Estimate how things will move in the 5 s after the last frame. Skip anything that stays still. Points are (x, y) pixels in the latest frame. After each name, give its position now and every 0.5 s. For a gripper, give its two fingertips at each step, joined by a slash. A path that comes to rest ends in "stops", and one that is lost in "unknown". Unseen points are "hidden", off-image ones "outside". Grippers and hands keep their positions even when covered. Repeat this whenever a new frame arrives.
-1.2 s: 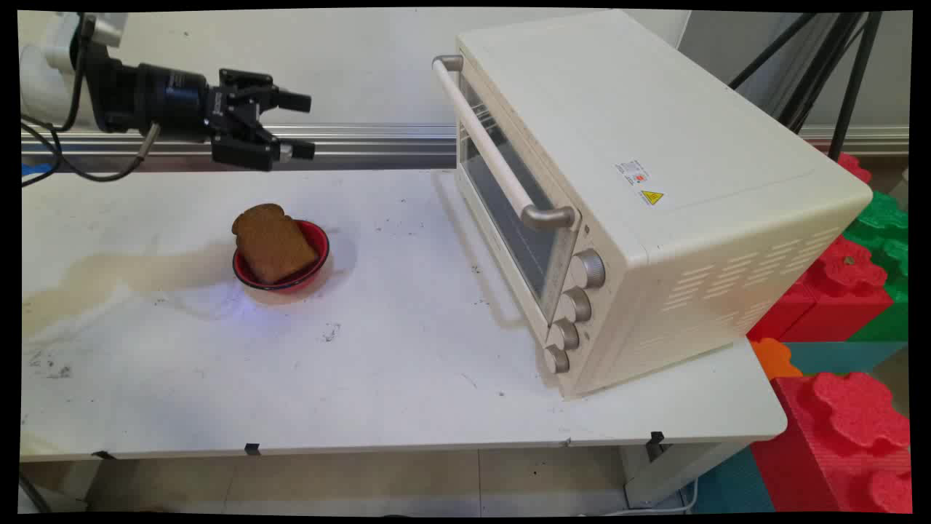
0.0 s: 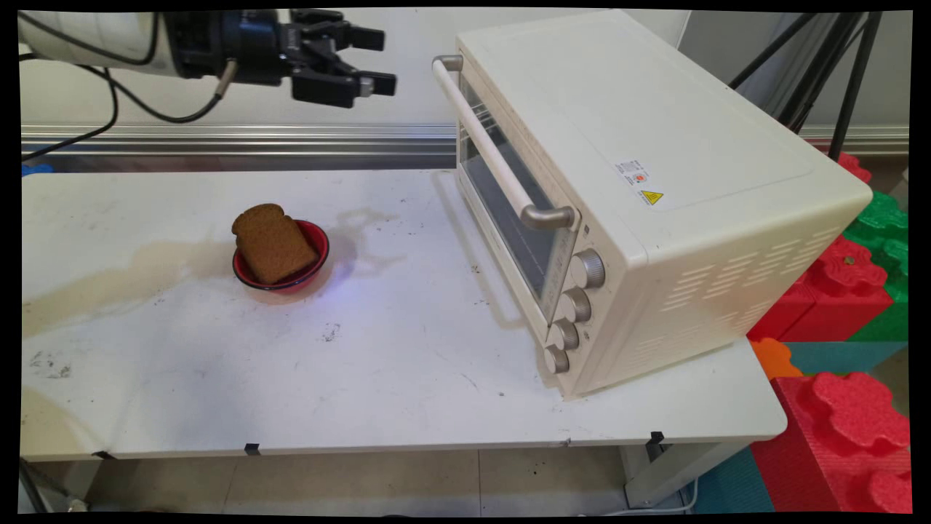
glass toaster oven door with handle: (506, 192) (506, 192) (506, 192) (506, 192) (506, 192) (506, 192) (505, 193) (497, 195) (484, 200) (471, 207) (456, 217)
black robot gripper: (384, 41)/(394, 84) (414, 47)/(426, 94) (445, 54)/(457, 104) (467, 69)/(478, 106) (482, 87)/(487, 105) (487, 102)/(486, 110) (488, 113)/(486, 121) (481, 122)/(478, 131) (463, 138)/(460, 147) (441, 158)/(438, 166) (416, 184)/(413, 192)

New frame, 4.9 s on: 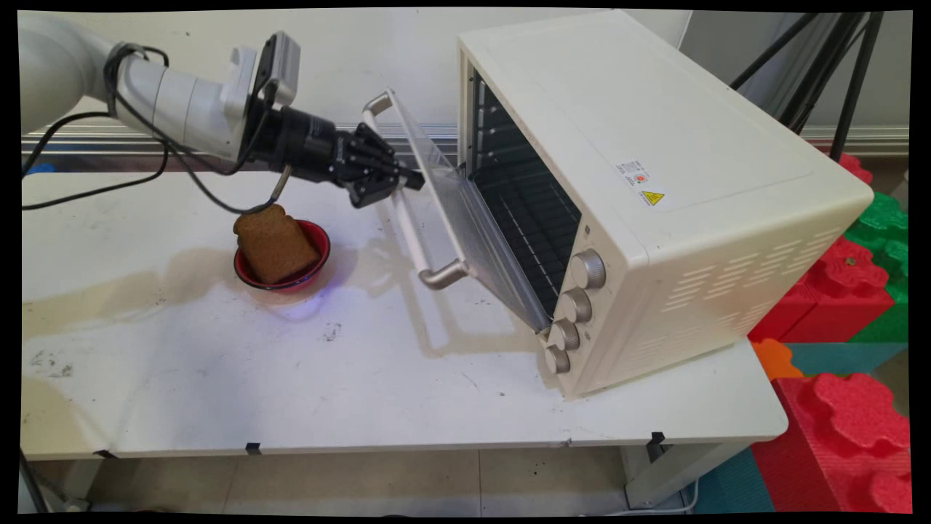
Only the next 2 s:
glass toaster oven door with handle: (460, 214) (445, 225) (436, 234) (432, 245) (429, 250)
black robot gripper: (423, 178)/(420, 185) (397, 202)/(394, 210) (377, 223)/(374, 231) (363, 238)/(360, 247) (356, 247)/(355, 256)

